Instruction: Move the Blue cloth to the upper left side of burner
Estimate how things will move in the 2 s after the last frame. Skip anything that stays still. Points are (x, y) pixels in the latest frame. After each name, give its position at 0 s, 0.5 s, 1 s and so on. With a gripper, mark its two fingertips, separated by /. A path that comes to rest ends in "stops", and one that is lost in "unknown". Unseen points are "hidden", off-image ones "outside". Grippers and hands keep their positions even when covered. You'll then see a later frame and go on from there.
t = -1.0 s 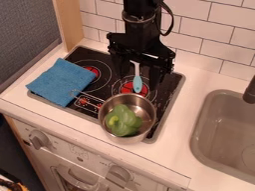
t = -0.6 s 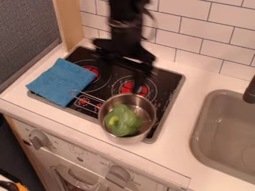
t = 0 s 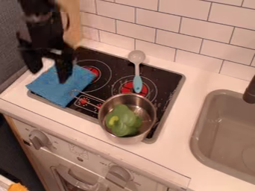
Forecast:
blue cloth: (61, 82) (61, 82) (69, 83) (77, 73) (81, 62)
black robot gripper: (35, 73)/(63, 83) (31, 74)/(55, 82) (49, 82)/(72, 89) (60, 72)/(81, 79) (65, 61)/(85, 66)

